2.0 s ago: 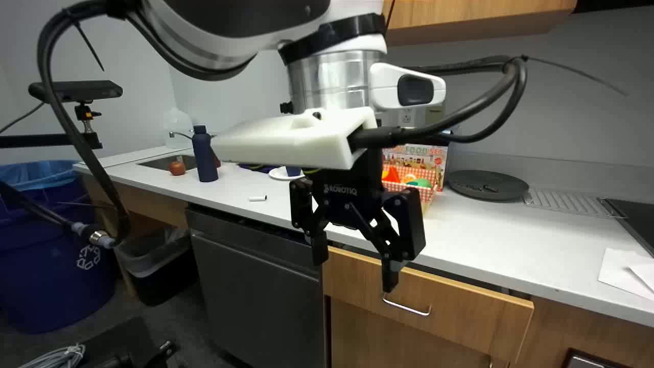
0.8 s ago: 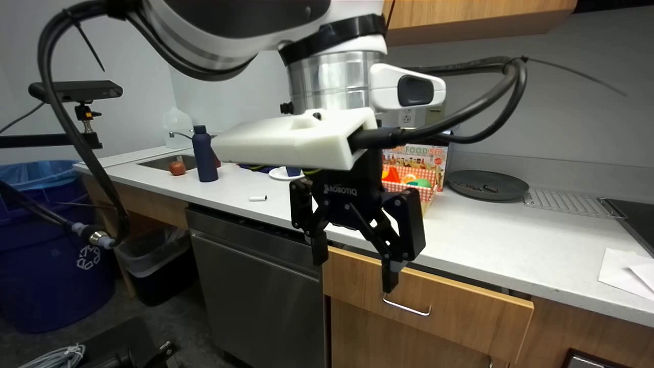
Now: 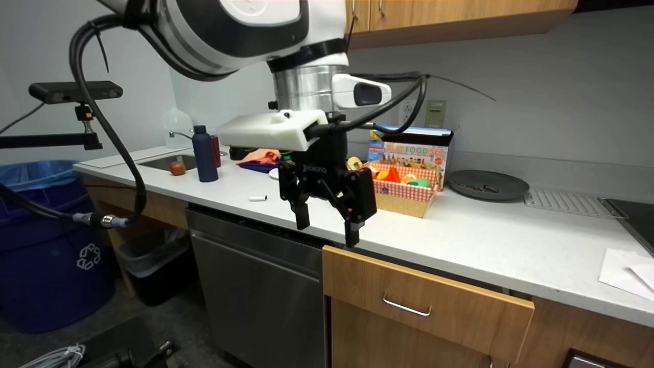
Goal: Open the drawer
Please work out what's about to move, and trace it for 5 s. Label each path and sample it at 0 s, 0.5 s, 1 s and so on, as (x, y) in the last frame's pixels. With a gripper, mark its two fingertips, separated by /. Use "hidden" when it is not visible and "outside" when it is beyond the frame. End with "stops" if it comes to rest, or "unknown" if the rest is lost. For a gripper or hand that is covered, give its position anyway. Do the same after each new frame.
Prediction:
gripper: (353, 244)/(307, 229) (355, 246)/(310, 230) (370, 223)/(337, 206) (387, 260)/(362, 238) (394, 267)/(369, 244) (408, 278)/(393, 251) (415, 291)/(406, 263) (414, 302)/(409, 273) (412, 301)/(411, 271) (408, 307)/(411, 278) (421, 352)/(426, 318)

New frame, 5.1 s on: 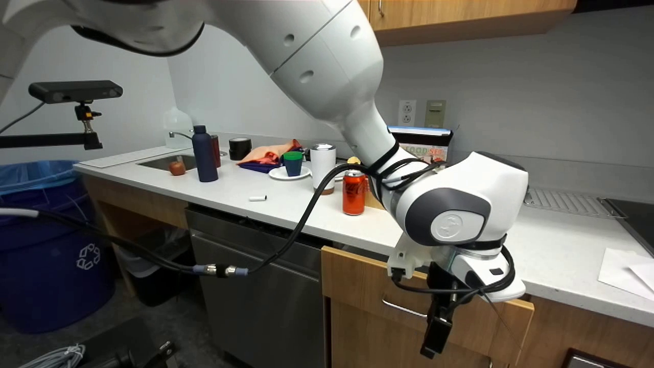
wooden drawer with metal handle: (421, 303) (421, 303) (421, 303) (421, 303) (421, 303) (421, 303) (421, 304) (419, 308) (413, 316) (399, 322) (392, 324)
gripper: (426, 355)/(431, 321) (432, 326)/(436, 292) (403, 288)/(407, 259) (388, 285)/(391, 258) (387, 287)/(393, 259) (391, 293)/(399, 263) (394, 305)/(402, 273) (396, 320)/(405, 287) (403, 363)/(409, 323) outside outside

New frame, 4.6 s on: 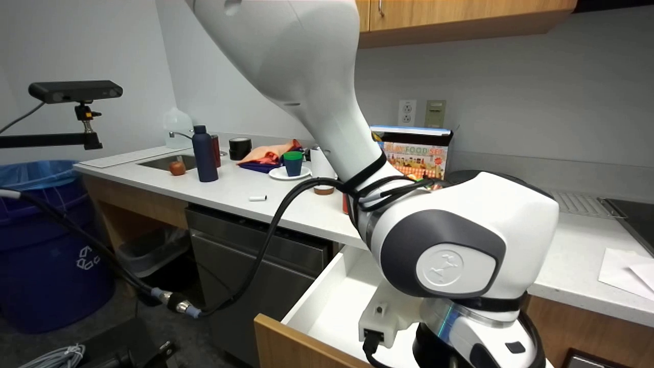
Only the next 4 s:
gripper: outside outside outside (421, 355)/(419, 303) (391, 320)/(390, 274) (379, 322)/(378, 272) stops

